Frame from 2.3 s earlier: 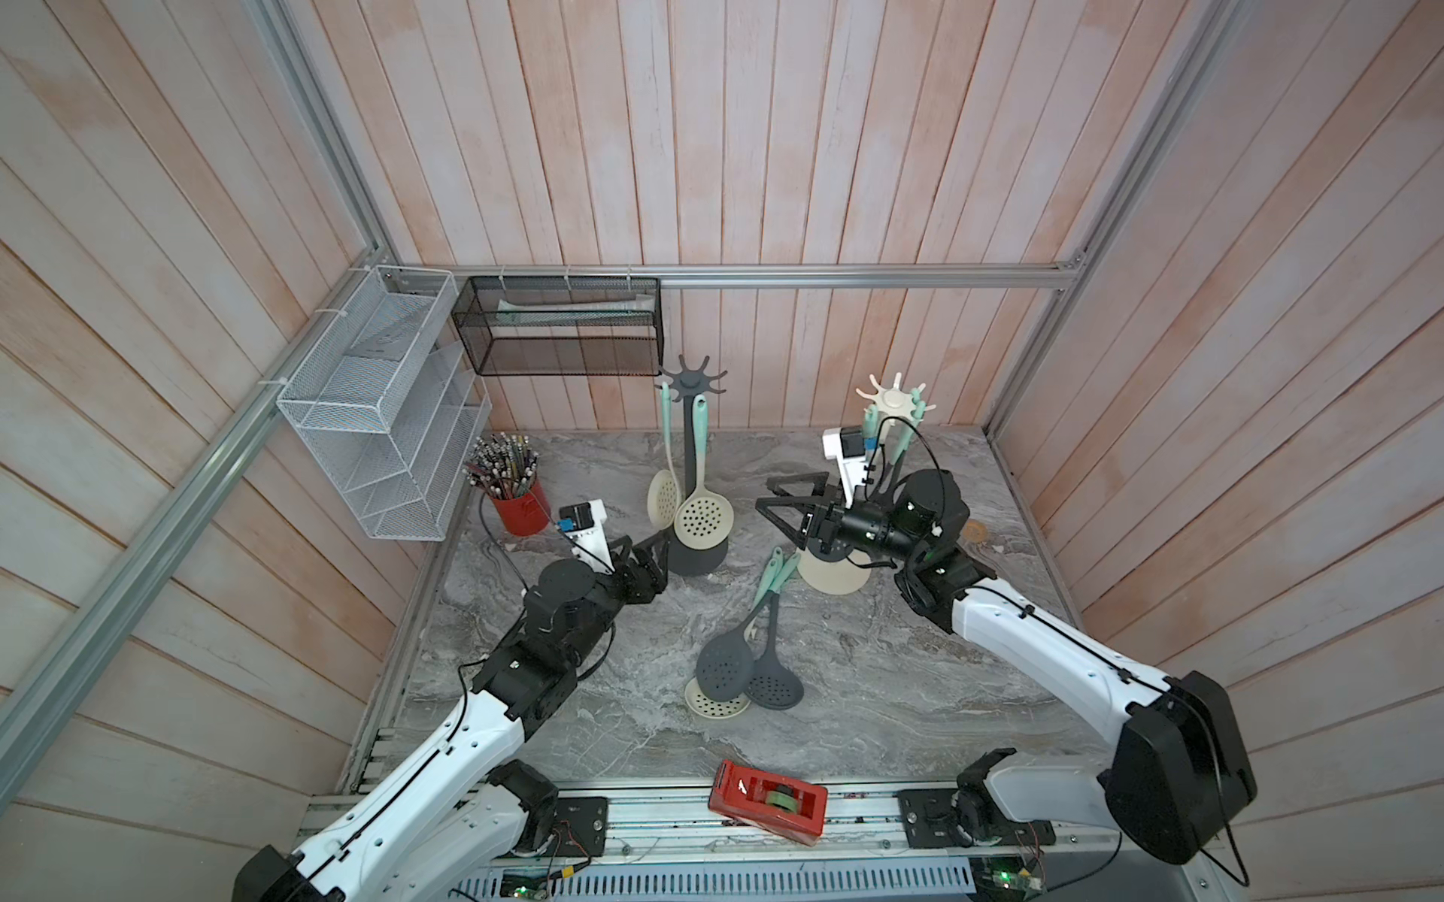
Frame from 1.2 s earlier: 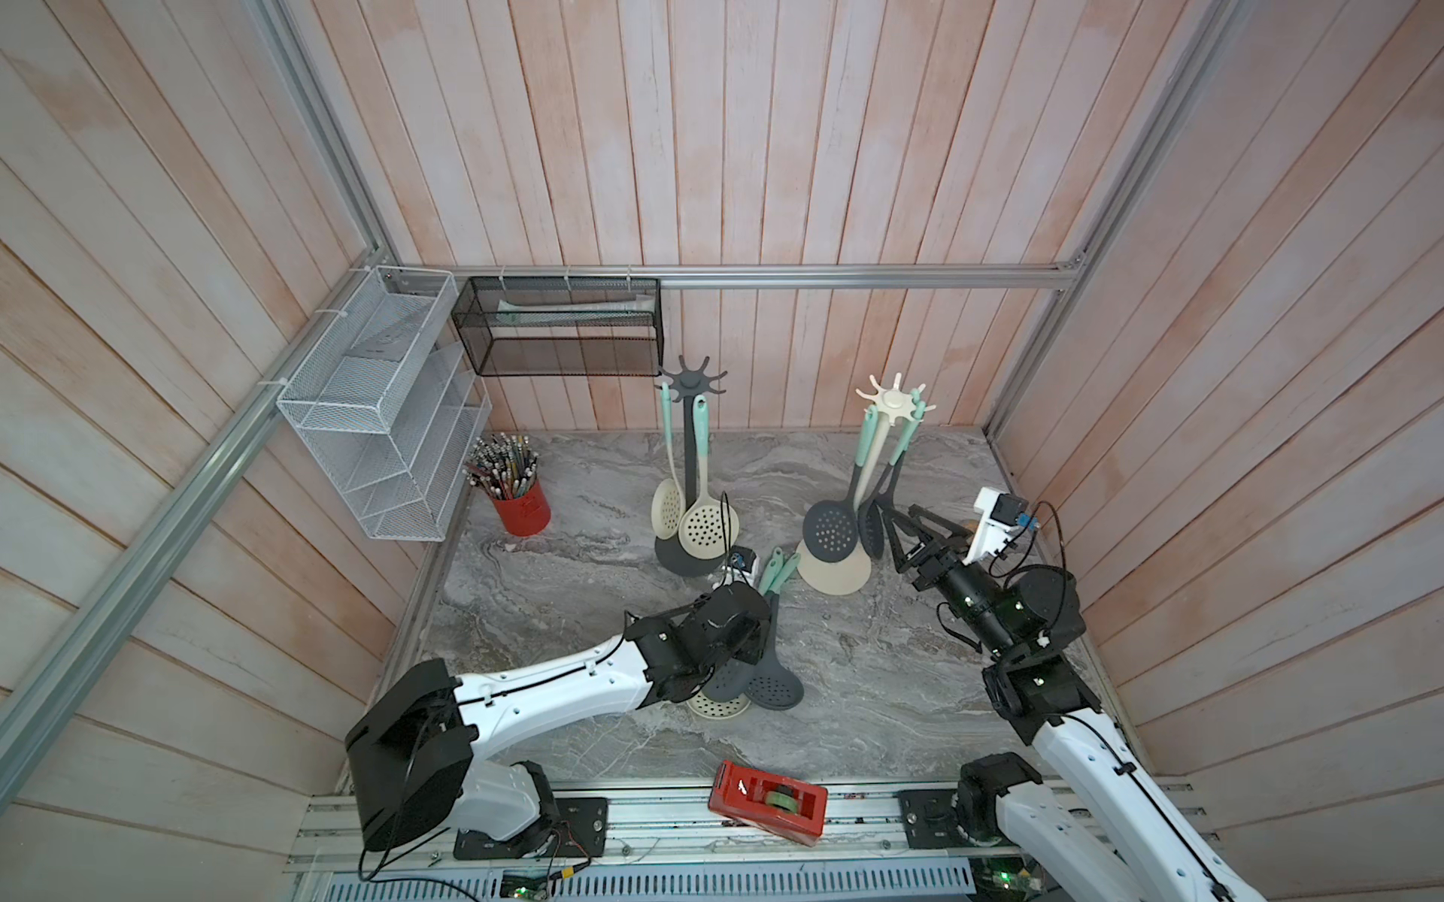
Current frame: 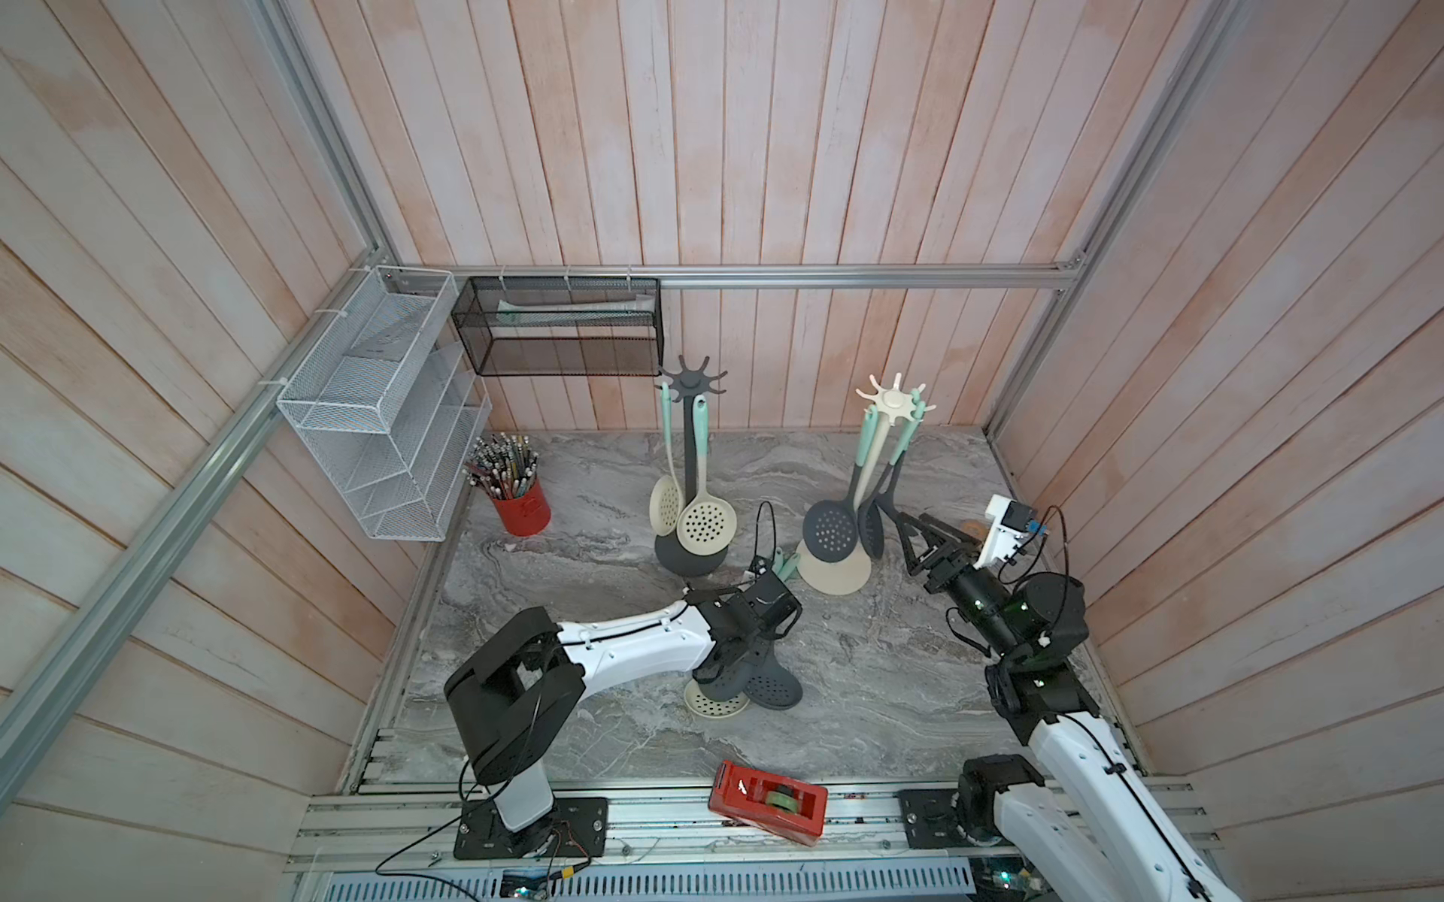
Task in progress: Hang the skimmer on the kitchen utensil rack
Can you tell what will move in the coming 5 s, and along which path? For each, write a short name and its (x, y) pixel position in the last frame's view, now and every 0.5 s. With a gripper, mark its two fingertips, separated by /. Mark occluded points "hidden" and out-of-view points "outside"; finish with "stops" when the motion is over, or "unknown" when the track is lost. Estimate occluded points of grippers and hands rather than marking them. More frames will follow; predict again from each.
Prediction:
grey skimmer with mint handle: (738, 636) (738, 636) (734, 637) (733, 633) (745, 597) (757, 560) (735, 556) (702, 566) (688, 548) (690, 556) (691, 563)
robot's left gripper: (731, 625)/(756, 635) (733, 624)/(753, 632) (740, 621)/(750, 626) (736, 620)/(739, 622) (745, 606)/(747, 607) (754, 580)/(755, 581) (747, 574)/(748, 575) (696, 559)/(697, 560) (689, 544)/(690, 545) (696, 559)/(697, 560) (697, 562)/(697, 563)
robot's right gripper: (900, 515)/(922, 517) (900, 514)/(921, 517) (901, 515)/(921, 519) (902, 516)/(921, 520) (901, 515)/(920, 520) (897, 514)/(914, 518) (881, 524)/(893, 514) (826, 525)/(837, 504) (824, 519)/(836, 501) (760, 515)/(768, 488) (713, 537)/(714, 510)

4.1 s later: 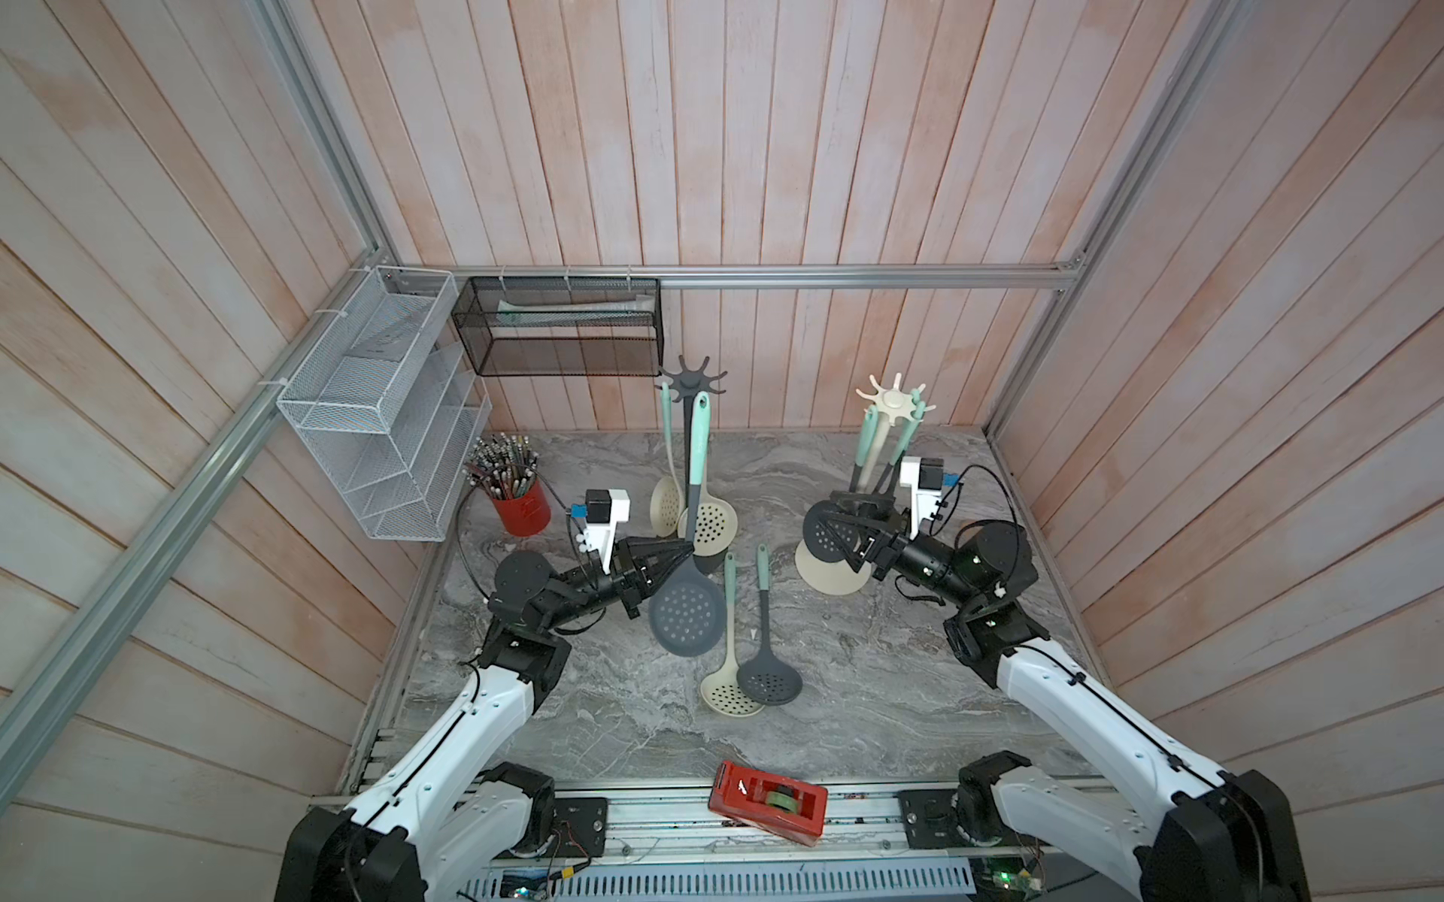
robot's left gripper: (692, 545)/(692, 546) (696, 562)/(696, 563) (698, 561)/(698, 562) (699, 560)/(699, 561) (679, 531)/(697, 567) (623, 517)/(662, 537) (627, 517)/(667, 534) (633, 518)/(671, 537) stops
robot's right gripper: (819, 516)/(831, 497) (741, 523)/(748, 498) (707, 541)/(707, 514) (695, 536)/(694, 520) (688, 530)/(688, 527) (679, 506)/(680, 504) stops

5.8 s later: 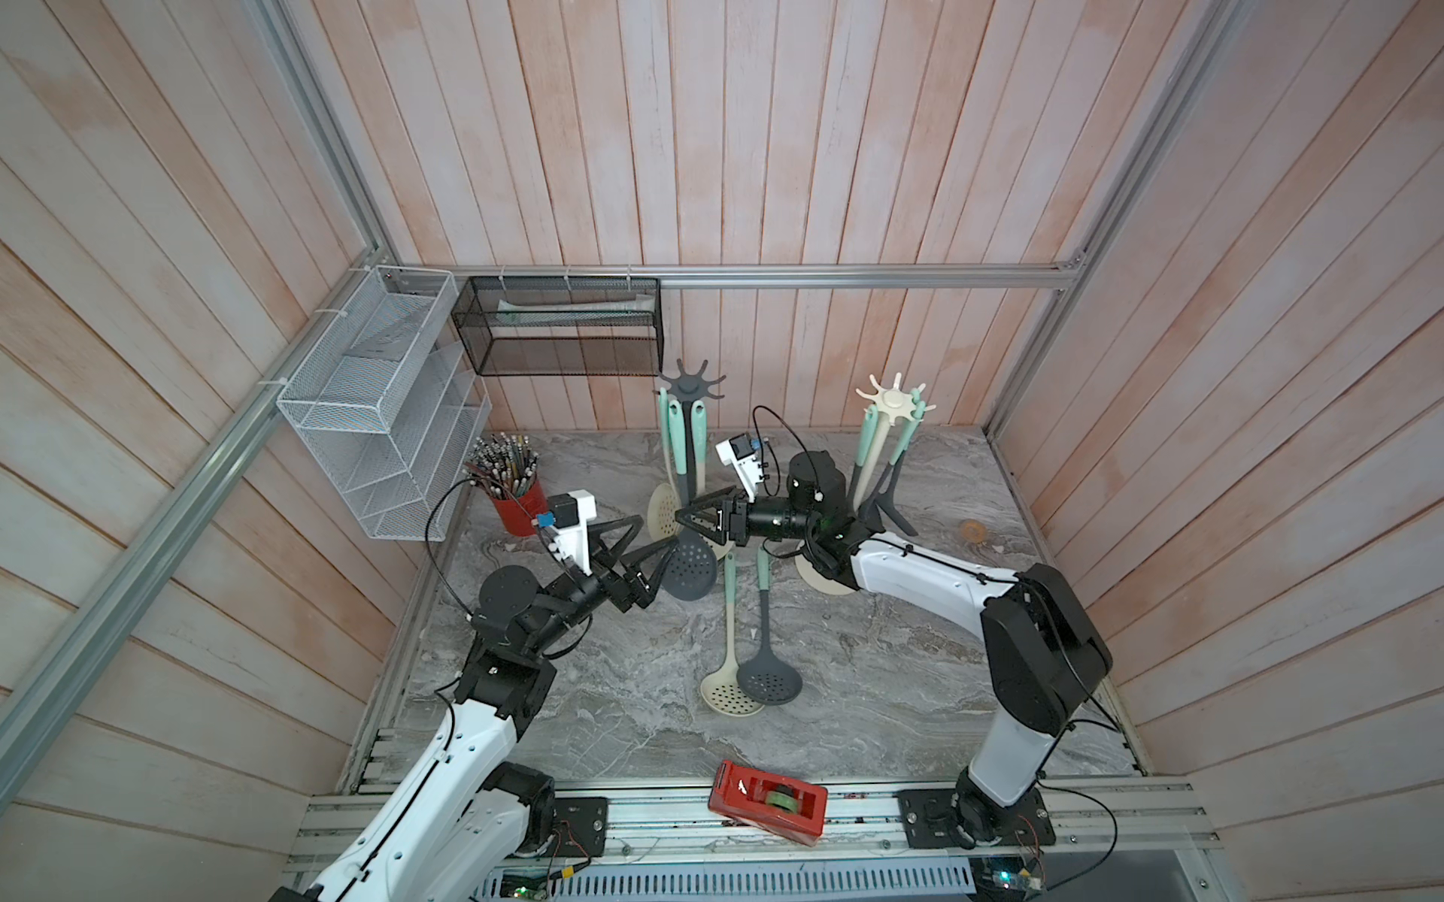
grey skimmer with mint handle: (767, 645) (767, 645) (767, 645) (767, 645) (767, 645) (766, 641) (767, 638) (768, 636) (769, 632) (767, 626) (764, 593)
robot's right gripper: (675, 517)/(684, 508) (704, 523)/(719, 511) (763, 613)/(784, 607) (787, 673)/(811, 661) (778, 708)/(802, 685) (764, 702)/(787, 678) (763, 708)/(782, 686) (762, 711)/(779, 689) (758, 698)/(760, 694) (748, 685)/(749, 682) (754, 658)/(755, 655)

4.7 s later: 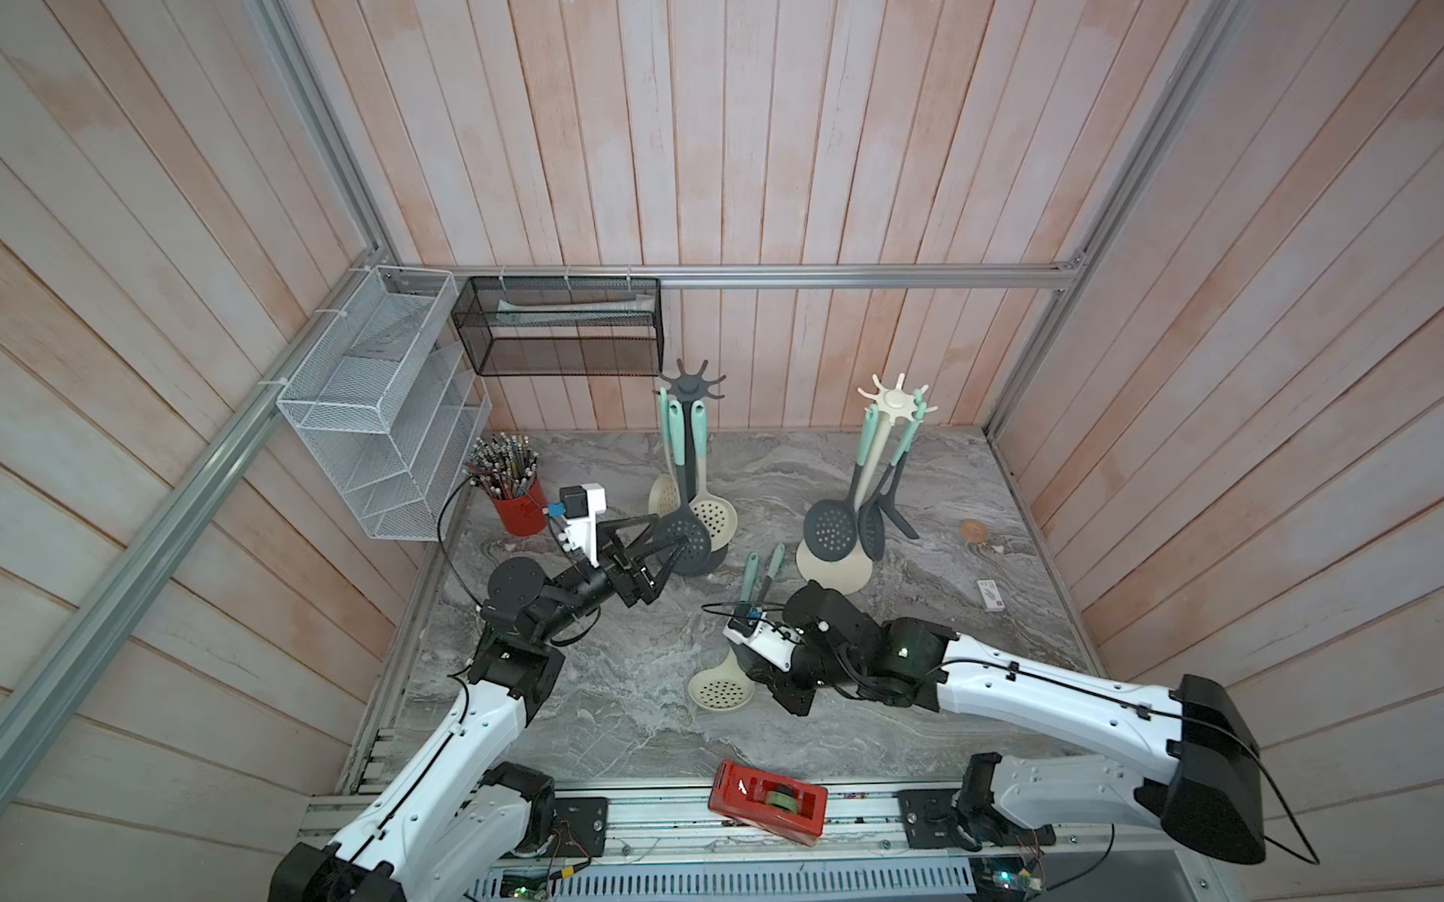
grey skimmer with mint handle: (763, 618) (765, 571) (756, 548) (758, 577) (753, 582) (755, 576) (761, 563) (761, 552) (767, 541) (775, 540) (780, 541)
robot's left gripper: (660, 518)/(686, 538) (665, 521)/(690, 539) (713, 522)/(737, 535) (738, 539)/(764, 545) (756, 550)/(769, 553) (761, 550)/(765, 550) (755, 532)/(756, 533) (758, 524)/(760, 525) (761, 509)/(763, 509) (772, 513)/(774, 513) (771, 512)/(776, 513)
robot's right gripper: (749, 674)/(750, 671) (759, 639)/(761, 636) (761, 628)/(762, 624) (774, 657)/(774, 653) (773, 669)/(774, 664) (767, 675)/(768, 666) (806, 618)/(823, 589) (791, 557)/(812, 540) (764, 543)/(789, 530) (755, 543)/(776, 532) (758, 539)/(764, 535)

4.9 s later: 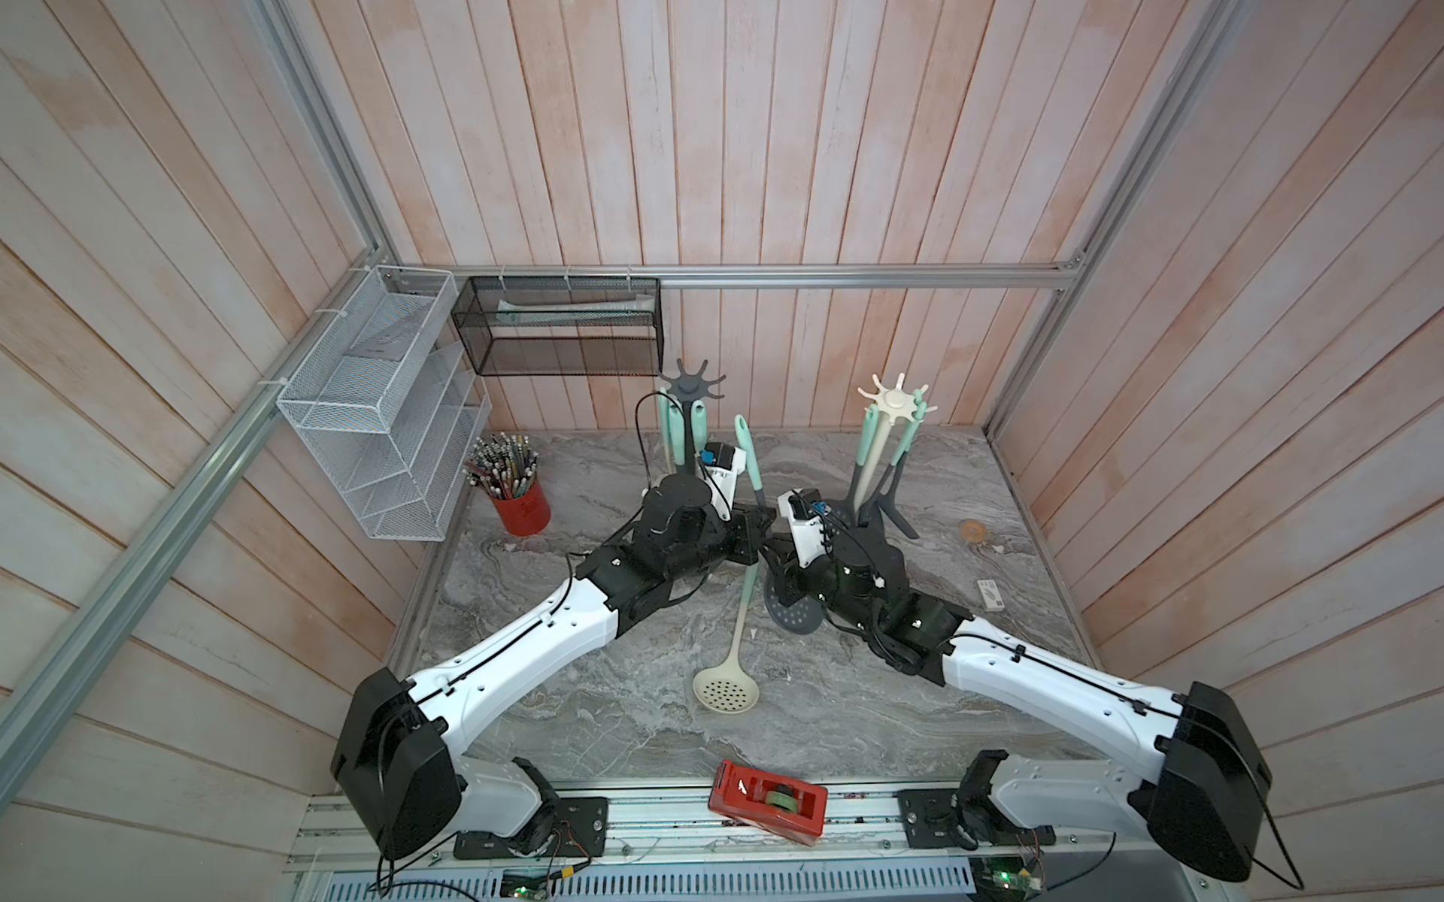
grey skimmer with mint handle: (778, 543) (786, 531) (790, 516) (781, 516) (775, 504) (769, 492) (763, 480) (758, 481) (755, 484) (749, 481) (737, 473)
robot's left gripper: (772, 514)/(774, 514) (756, 511)/(781, 515) (707, 496)/(736, 515) (592, 494)/(628, 491) (595, 488)/(625, 482) (605, 489)/(633, 483) stops
robot's right gripper: (757, 540)/(764, 536) (767, 530)/(774, 526) (770, 510)/(776, 507) (758, 513)/(764, 510) (753, 491)/(759, 487) (743, 483)/(748, 479) (740, 483)/(745, 480) (736, 484)/(741, 481) (733, 489)/(737, 485) (725, 493)/(731, 487) (723, 501)/(739, 486)

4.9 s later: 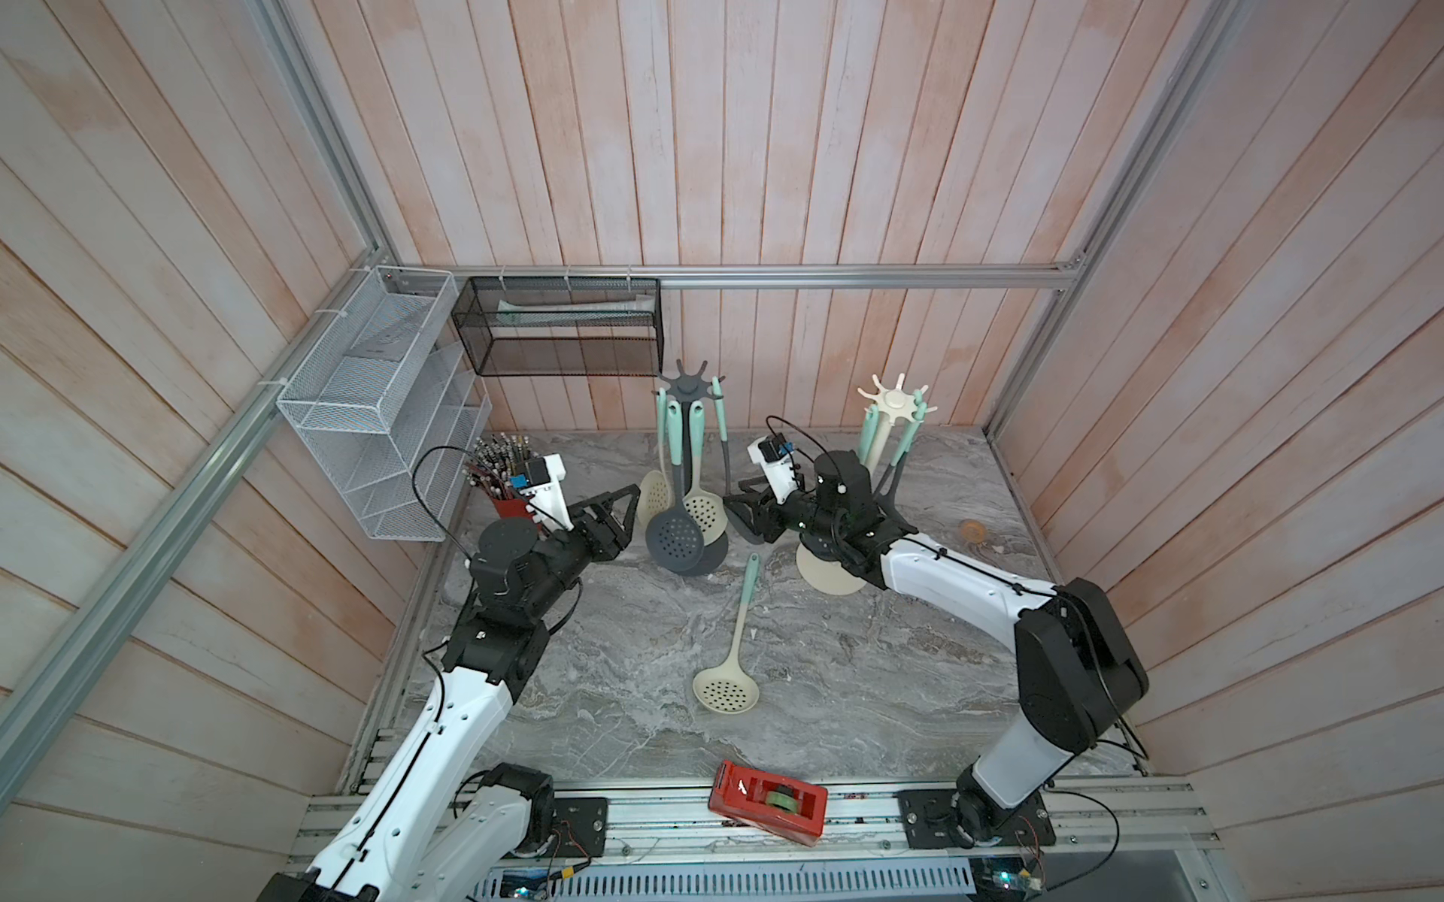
cream skimmer with mint handle: (731, 654) (731, 654) (731, 654) (731, 654) (731, 654) (732, 651) (734, 645) (737, 639) (749, 628) (770, 607) (783, 575)
robot's left gripper: (612, 495)/(637, 489) (613, 494)/(638, 489) (613, 497)/(638, 491) (612, 495)/(637, 490) (613, 501)/(639, 495) (609, 506)/(636, 501) (609, 506)/(636, 502) (608, 507)/(635, 502) (608, 509)/(635, 504) (614, 508)/(640, 506) (646, 514)/(664, 516)
robot's right gripper: (722, 500)/(738, 487) (726, 487)/(744, 476) (737, 491)/(755, 480) (753, 597)/(767, 580) (735, 713)/(745, 684) (720, 728)/(729, 696) (726, 717)/(731, 698) (728, 690)/(730, 685) (741, 678)/(743, 673) (785, 657)/(786, 651) (791, 630)/(793, 624)

